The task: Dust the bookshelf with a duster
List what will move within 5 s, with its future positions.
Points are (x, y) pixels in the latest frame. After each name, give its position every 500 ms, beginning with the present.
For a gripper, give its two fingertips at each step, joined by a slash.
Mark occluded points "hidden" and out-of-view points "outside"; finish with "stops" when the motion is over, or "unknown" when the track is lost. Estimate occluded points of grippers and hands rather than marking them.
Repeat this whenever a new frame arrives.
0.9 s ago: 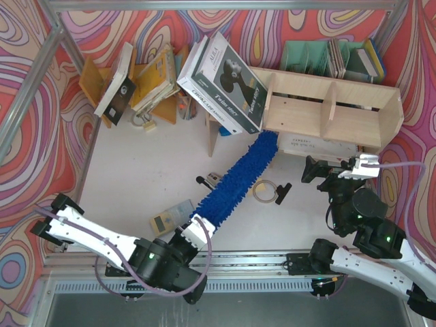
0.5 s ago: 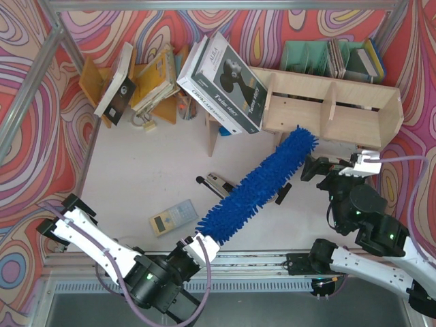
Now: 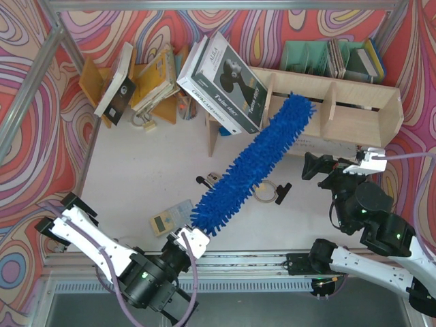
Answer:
blue microfiber duster: (247, 169) (212, 126) (206, 127) (235, 144) (279, 144) (290, 128) (311, 142) (318, 154) (317, 167) (315, 180) (300, 198)
robot's left gripper: (194, 230)/(200, 236) (182, 204)/(190, 208) (173, 201)/(180, 204) (192, 209)/(199, 214) (218, 206)/(225, 213) (230, 191)/(237, 197) (241, 197)/(247, 204) (244, 202)/(249, 209) (228, 193)/(244, 209) (186, 178)/(214, 194) (171, 178)/(199, 189)
robot's right gripper: (309, 153)/(338, 157) (302, 155)/(331, 159) (301, 158)/(330, 161) (300, 158)/(329, 162) (301, 159)/(328, 162) (306, 154)/(328, 152) (292, 151)/(307, 151) (292, 143)/(298, 147) (302, 153)/(303, 156) (303, 172)/(304, 175) (292, 190)/(293, 193)

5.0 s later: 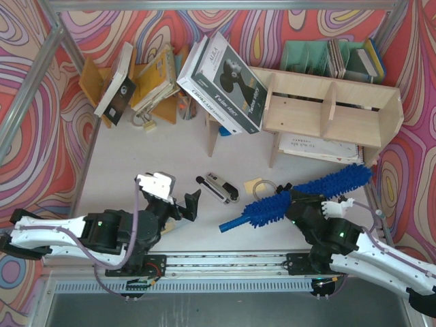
blue microfiber duster: (300, 199) (287, 204) (277, 206) (272, 198) stops
robot's left gripper: (171, 178)/(200, 190) (176, 179)/(205, 192) (174, 179)/(203, 191) (174, 179)/(202, 192) (171, 177)/(200, 187) (159, 165)/(187, 168) (131, 165)/(157, 161) (125, 172)/(148, 168) (123, 169)/(145, 164) stops
robot's right gripper: (291, 191)/(292, 194) (281, 195)/(282, 199) (273, 195)/(274, 201) (271, 192)/(272, 205) (274, 186)/(276, 205) (270, 169)/(289, 180) (283, 159)/(308, 162) (287, 166)/(311, 169) (287, 163)/(310, 164) (284, 162)/(306, 161) (283, 159)/(305, 159)

